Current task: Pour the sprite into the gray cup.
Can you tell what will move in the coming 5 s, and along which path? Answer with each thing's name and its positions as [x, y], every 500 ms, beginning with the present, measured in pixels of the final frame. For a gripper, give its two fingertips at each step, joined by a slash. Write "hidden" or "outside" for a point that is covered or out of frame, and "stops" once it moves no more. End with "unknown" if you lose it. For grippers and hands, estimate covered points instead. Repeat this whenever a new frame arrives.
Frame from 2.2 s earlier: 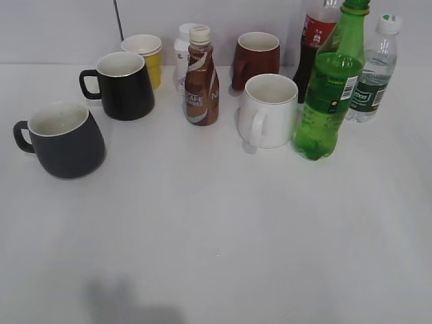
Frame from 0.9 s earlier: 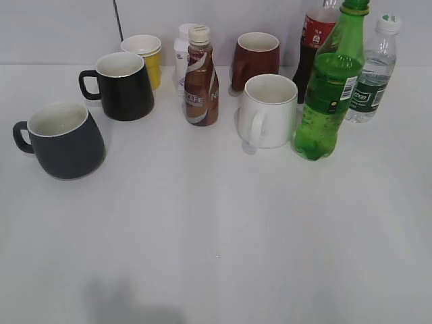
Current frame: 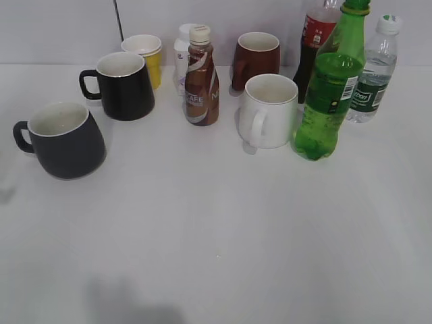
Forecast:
gray mug: [63, 140] [63, 140] [63, 140] [63, 140] [60, 132] [49, 112] [41, 98] [38, 95] [37, 98] [42, 102] [86, 124]
robot's left gripper: outside outside/[10, 153] outside/[24, 152] [16, 133]/[36, 137] [28, 128]/[31, 129] [12, 101]/[15, 102] outside/[0, 83] outside/[2, 86] outside/[2, 86] outside/[2, 86] [45, 93]/[48, 95]
robot's right gripper: outside outside outside outside outside outside outside [375, 149]/[413, 151] [348, 147]/[381, 138] [317, 116]/[352, 103] [312, 86]/[332, 77]

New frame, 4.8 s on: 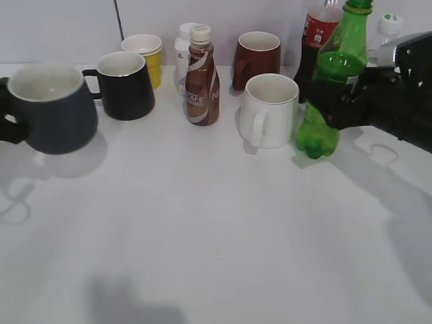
gray mug: [49, 109] [138, 147] [167, 156] [189, 165] [193, 170] [196, 175] [196, 176] [195, 177] [183, 158] [159, 118] [135, 95]
green Sprite bottle: [333, 83] [322, 91] [311, 77] [303, 67] [301, 70] [299, 72] [301, 66] [303, 60] [307, 59] [314, 61] [331, 62]
robot's left gripper: [10, 88]/[14, 89] [112, 111]/[115, 114] [163, 124]/[165, 127] [163, 126]/[166, 129] [171, 130]/[174, 133] [168, 137]/[171, 139] [168, 137]/[170, 140] [167, 138]/[170, 140] [167, 138]/[170, 141] [171, 117]/[174, 120] [90, 78]/[94, 79]
robot's right gripper: [309, 88]/[340, 75] [299, 101]/[318, 83] [283, 85]/[298, 51] [282, 82]/[288, 44] [283, 82]/[283, 45] [284, 77]/[281, 41] [286, 67]/[284, 30] [287, 65]/[284, 29] [287, 65]/[284, 28] [281, 82]/[291, 45] [316, 55]/[344, 43]

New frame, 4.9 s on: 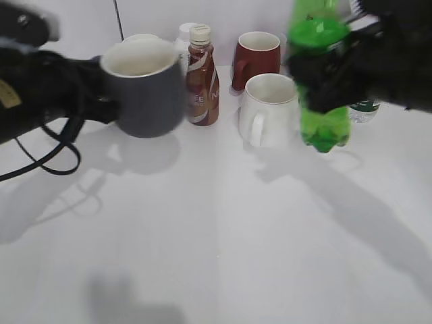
gray mug: [140, 88] [117, 119] [117, 136] stops
green Sprite bottle: [320, 63] [365, 56] [368, 55] [356, 60] [351, 76] [354, 97] [355, 101] stops
robot's left gripper: [109, 70]/[113, 72] [79, 101]/[82, 102] [83, 122]/[88, 123] [59, 136]/[77, 141] [32, 127]/[52, 132] [17, 100]/[39, 106] outside/[21, 100] outside outside stops
robot's right gripper: [293, 64]/[320, 46] [346, 46]/[374, 40] [345, 45]/[374, 40] [345, 45]/[374, 40] [318, 75]/[343, 68] [326, 106]/[363, 92] [335, 75]/[378, 61] outside outside stops

